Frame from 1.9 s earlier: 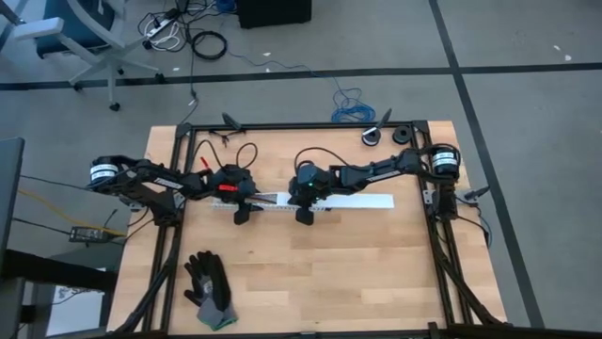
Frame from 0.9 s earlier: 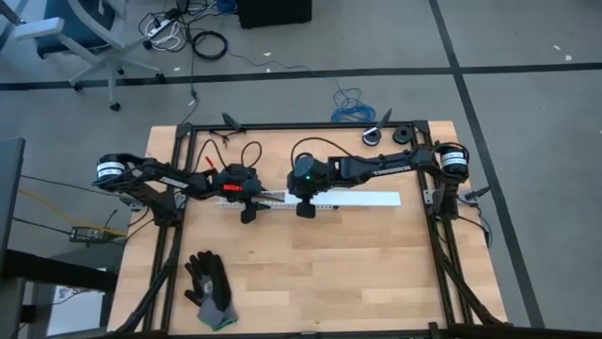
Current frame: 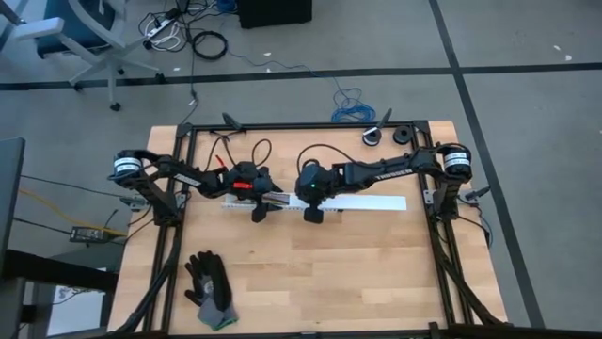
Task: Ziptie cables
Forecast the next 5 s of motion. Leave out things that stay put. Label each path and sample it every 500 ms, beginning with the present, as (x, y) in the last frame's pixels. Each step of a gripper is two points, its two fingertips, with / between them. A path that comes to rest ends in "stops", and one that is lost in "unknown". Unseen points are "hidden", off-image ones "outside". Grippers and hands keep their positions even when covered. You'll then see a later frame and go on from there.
robot's right gripper: (299, 198)/(299, 198) (291, 203)/(291, 203) (273, 194)/(273, 194) (296, 198)/(296, 198) (295, 208)/(295, 208) (284, 204)/(284, 204) (292, 197)/(292, 197) (300, 201)/(300, 201) (304, 203)/(304, 203) (302, 207)/(302, 207) (285, 204)/(285, 203)

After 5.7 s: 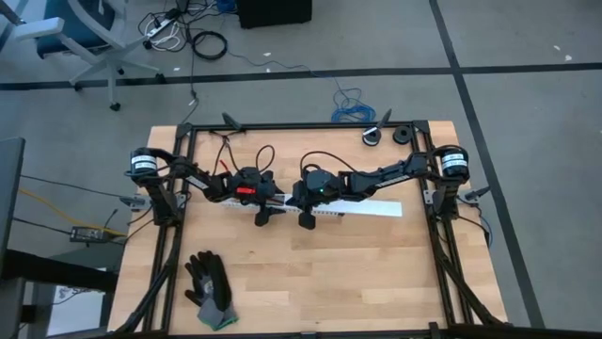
white slotted cable duct with wires: (283, 203) (278, 204) (276, 204) (276, 204) (277, 203) (276, 202) (274, 201) (272, 198) (270, 196) stops
white duct cover: (343, 205) (339, 207) (336, 207) (333, 204) (330, 201) (328, 201) (327, 201) (325, 198) stops
robot's left gripper: (288, 196)/(286, 212) (280, 195)/(279, 211) (274, 195)/(273, 210) (274, 196)/(274, 209) (275, 195)/(275, 208) (273, 197)/(273, 214) (267, 195)/(267, 212) (267, 186)/(269, 204) (267, 186)/(269, 203) (250, 182)/(252, 200) (249, 184)/(252, 202)
robot's right gripper: (285, 204)/(285, 204) (288, 204)/(288, 204) (290, 205)/(290, 205) (284, 205)/(284, 205) (273, 199)/(273, 199) (273, 198)/(273, 198) (275, 187)/(275, 187) (274, 194)/(274, 194) (275, 186)/(275, 186) stops

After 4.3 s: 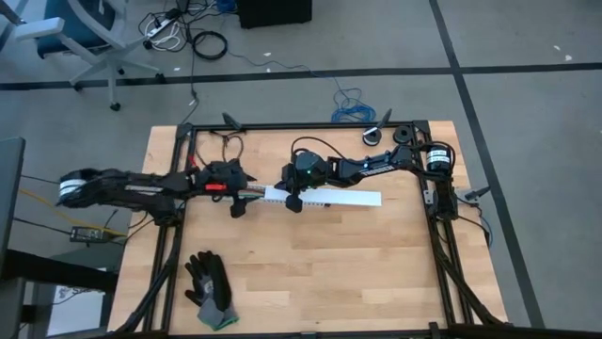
white duct cover: (323, 196) (323, 196) (324, 195) (325, 190) (325, 189) (325, 188) (321, 188) (321, 188) (313, 188) stops
robot's right gripper: (274, 187)/(274, 187) (272, 186)/(272, 186) (272, 188)/(272, 188) (279, 194)/(279, 194) (273, 194)/(273, 194) (264, 184)/(264, 184) (265, 197)/(265, 197) (274, 187)/(274, 187) (256, 195)/(256, 195) (251, 191)/(251, 191) (257, 191)/(257, 191)

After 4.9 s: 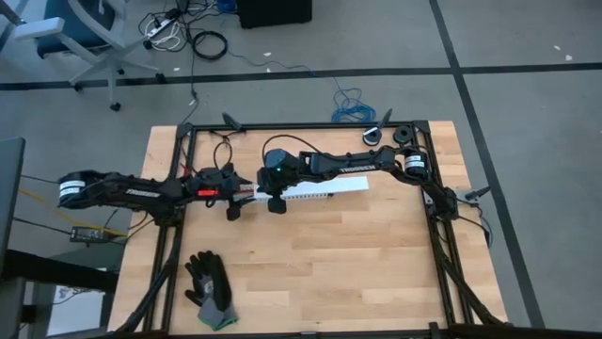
white duct cover: (311, 188) (310, 186) (308, 186) (305, 186) (306, 186) (305, 186) (305, 186) (305, 186) (305, 183) (299, 184) (298, 186)
robot's left gripper: (254, 183)/(256, 199) (244, 187)/(247, 203) (244, 191)/(247, 204) (249, 191)/(252, 203) (251, 189)/(253, 203) (252, 191)/(254, 208) (242, 192)/(245, 208) stops
robot's right gripper: (257, 191)/(257, 191) (257, 191)/(257, 191) (267, 191)/(267, 191) (250, 192)/(250, 192) (252, 186)/(252, 186) (254, 188)/(254, 188) (255, 188)/(255, 188) (264, 192)/(264, 192) (267, 191)/(267, 191) (252, 199)/(252, 199) (244, 194)/(244, 194)

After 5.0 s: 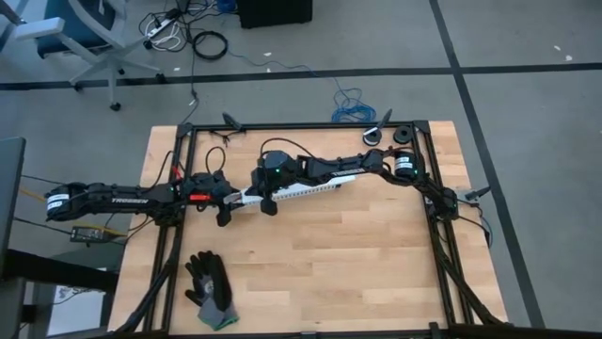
white slotted cable duct with wires: (282, 192) (284, 194) (284, 195) (284, 195) (284, 195) (285, 195) (290, 192) (299, 187) (324, 182) stops
white duct cover: (298, 186) (300, 187) (300, 188) (300, 188) (300, 188) (301, 188) (306, 186) (316, 182) (343, 176) (343, 179) (341, 180)
robot's left gripper: (242, 194)/(245, 205) (249, 190)/(250, 205) (240, 189)/(242, 203) (238, 193)/(240, 206) (238, 196)/(240, 209) (238, 197)/(240, 209) (242, 193)/(245, 206) (252, 188)/(255, 201) (279, 179)/(281, 193) (281, 180)/(282, 194) (280, 186)/(281, 199)
robot's right gripper: (244, 194)/(244, 194) (244, 193)/(244, 193) (250, 196)/(250, 196) (250, 198)/(250, 198) (251, 199)/(251, 199) (257, 201)/(257, 201) (263, 192)/(263, 192) (305, 182)/(305, 182) (310, 188)/(310, 188) (309, 185)/(309, 185) (305, 184)/(305, 184)

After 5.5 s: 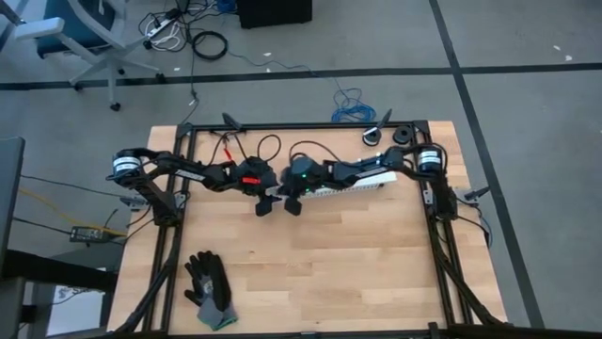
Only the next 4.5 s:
robot's left gripper: (280, 188)/(282, 200) (281, 188)/(282, 200) (281, 187)/(283, 200) (281, 187)/(283, 200) (283, 186)/(284, 199) (284, 184)/(286, 197) (284, 182)/(286, 198) (277, 177)/(279, 195) (268, 183)/(271, 199) (267, 189)/(269, 205)
robot's right gripper: (278, 194)/(278, 194) (288, 190)/(288, 190) (282, 196)/(282, 196) (275, 188)/(275, 188) (289, 186)/(289, 186) (292, 188)/(292, 188) (292, 193)/(292, 193) stops

